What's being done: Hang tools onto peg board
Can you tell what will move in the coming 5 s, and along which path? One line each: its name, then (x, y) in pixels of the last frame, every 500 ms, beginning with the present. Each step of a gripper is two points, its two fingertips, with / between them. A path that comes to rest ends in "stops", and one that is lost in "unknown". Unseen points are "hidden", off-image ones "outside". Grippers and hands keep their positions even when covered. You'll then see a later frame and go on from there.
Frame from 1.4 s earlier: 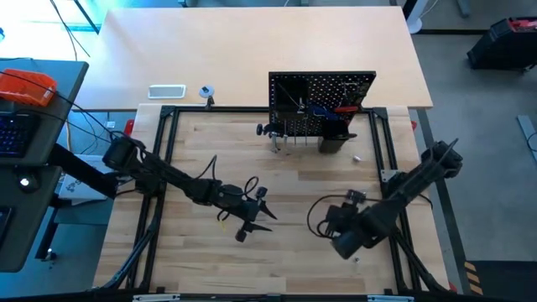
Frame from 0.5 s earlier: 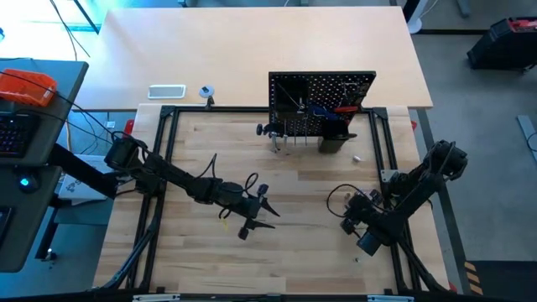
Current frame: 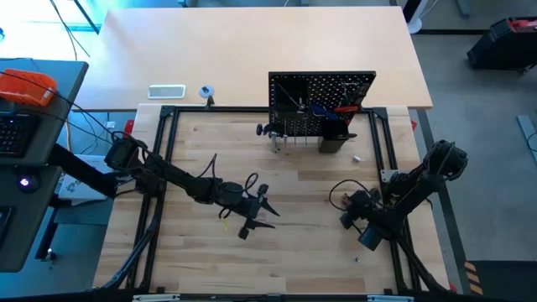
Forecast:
slim metal socket: (347, 198) hidden hidden hidden hidden (303, 213) (303, 214) (301, 215) (293, 218) (284, 220) (282, 219)
robot's left gripper: (280, 217)/(275, 227) (280, 217)/(275, 227) (280, 217)/(276, 227) (281, 216)/(276, 226) (284, 219)/(279, 229) (288, 215)/(284, 225) (288, 213)/(284, 224) (289, 211)/(285, 221) (290, 207)/(287, 218) (289, 211)/(285, 221) (286, 216)/(282, 226)
robot's right gripper: (342, 202)/(346, 198) (340, 197)/(344, 193) (338, 193)/(340, 191) (330, 199)/(332, 197) (309, 214)/(310, 212) (301, 216)/(301, 214) (300, 218)/(300, 215) (300, 219)/(301, 217) (296, 220)/(296, 217) (283, 223)/(283, 220) (280, 223)/(280, 220)

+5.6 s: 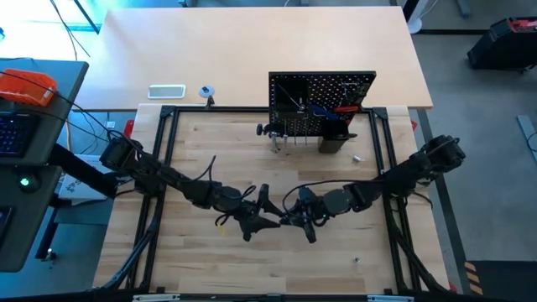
slim metal socket: (281, 218) (280, 215) (281, 214) (282, 213) (284, 193) (288, 143) (292, 93) (293, 82) (288, 100) hidden hidden
robot's left gripper: (284, 218)/(280, 227) (285, 213)/(282, 222) (285, 214)/(283, 219) (284, 215)/(282, 220) (282, 205)/(281, 210) (281, 146)/(282, 153) (295, 89)/(296, 98) (295, 77)/(298, 85) (291, 78)/(294, 89) (294, 91)/(295, 104) (288, 152)/(284, 165)
robot's right gripper: (279, 220)/(279, 217) (277, 217)/(277, 214) (277, 216)/(277, 214) (279, 221)/(278, 213) (292, 226)/(293, 216) (302, 227)/(305, 218) (304, 230)/(307, 220) (304, 229)/(307, 219) (304, 228)/(307, 218) (309, 233)/(312, 223) (333, 258)/(334, 247)

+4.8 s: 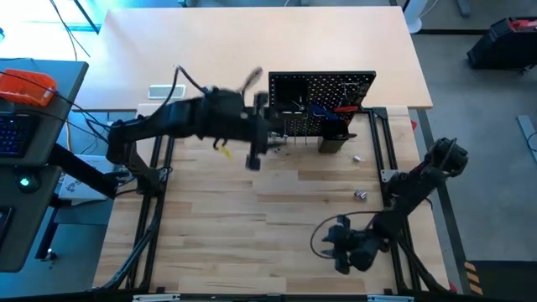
small metal socket: hidden (357, 260) (357, 260) (357, 260) (345, 254) (325, 244) (306, 234) (300, 227) (298, 222) (299, 212) (302, 197)
robot's left gripper: (291, 126)/(290, 139) (287, 178)/(282, 190) (284, 201)/(280, 211) (284, 207)/(279, 218) (286, 210)/(281, 220) (292, 214)/(287, 224) (295, 214)/(290, 225) (297, 217)/(292, 227) (300, 217)/(293, 226) (307, 203)/(303, 213) (310, 189)/(307, 199)
robot's right gripper: (320, 252)/(321, 241) (349, 266)/(350, 255) (356, 269)/(358, 259) (354, 263)/(355, 258) (348, 260)/(349, 258) (325, 251)/(326, 248) (306, 236)/(307, 233) (300, 229)/(300, 226) (298, 224)/(299, 222) (300, 213)/(301, 211) (301, 200)/(301, 199)

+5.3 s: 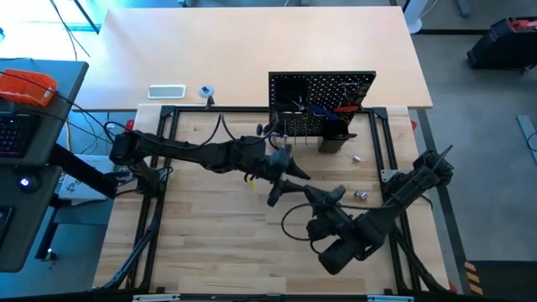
small metal socket: (305, 187) (308, 172) (308, 170) (312, 160) (307, 123) (302, 90) (299, 88) (293, 103) stops
robot's left gripper: (311, 176)/(309, 186) (310, 161)/(310, 171) (309, 153)/(309, 168) (282, 132)/(283, 149) (269, 161)/(268, 176) (265, 176)/(263, 192) (266, 178)/(264, 193) (267, 178)/(265, 194) (264, 180)/(262, 195) (274, 193)/(271, 206) (288, 195)/(286, 206)
robot's right gripper: (304, 191)/(304, 189) (306, 175)/(306, 173) (306, 172)/(307, 171) (312, 164)/(313, 162) (305, 128)/(307, 125) (301, 88)/(304, 85) (298, 88)/(301, 84) (296, 92)/(300, 85) (316, 113)/(322, 102) (338, 178)/(342, 168) (356, 199)/(362, 192)

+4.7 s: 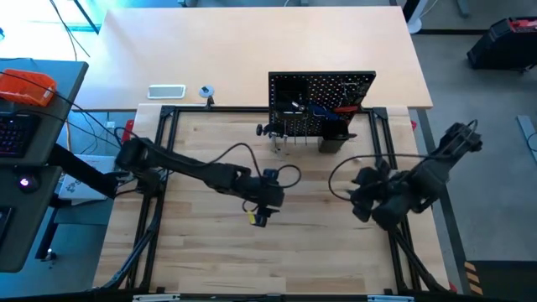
large metal socket: hidden hidden hidden hidden hidden hidden hidden hidden (314, 199) (305, 196) (298, 188)
robot's left gripper: (282, 196)/(278, 209) (288, 193)/(286, 204) (289, 193)/(286, 203) (288, 194)/(286, 204) (282, 195)/(279, 205) (282, 198)/(278, 208) (283, 198)/(279, 208) (282, 195)/(279, 204) (287, 199)/(281, 206) (289, 184)/(285, 192) (291, 160)/(291, 169)
robot's right gripper: (346, 189)/(350, 181) (359, 201)/(365, 196) (352, 196)/(360, 190) (349, 190)/(359, 186) (350, 192)/(361, 190) (349, 195)/(360, 193) (350, 196)/(352, 195) (332, 202)/(334, 201) (312, 198)/(314, 196) (304, 198)/(305, 195) (299, 186)/(300, 182)

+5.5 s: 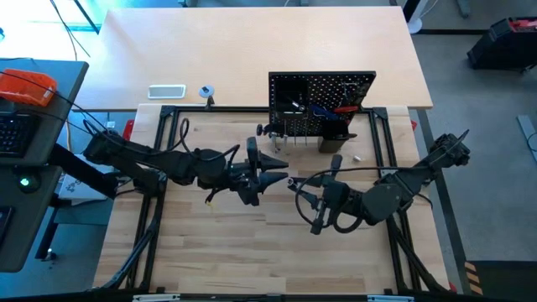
large metal socket: (290, 181) (290, 179) (287, 173) (281, 169) (278, 167) stops
robot's left gripper: (289, 164)/(289, 173) (285, 146)/(285, 154) (287, 155)/(288, 166) (281, 153)/(284, 163) (284, 155)/(287, 164) (285, 158)/(288, 165) (284, 159)/(286, 165) (283, 160)/(286, 166) (281, 161)/(283, 166) stops
robot's right gripper: (290, 184)/(291, 180) (290, 181)/(291, 176) (288, 176)/(289, 172) (280, 171)/(281, 167) (276, 170)/(277, 165) (276, 169)/(277, 165) (277, 168)/(277, 164) (277, 166)/(278, 162) (277, 166)/(278, 162) (277, 166)/(278, 162) (280, 171)/(283, 161)

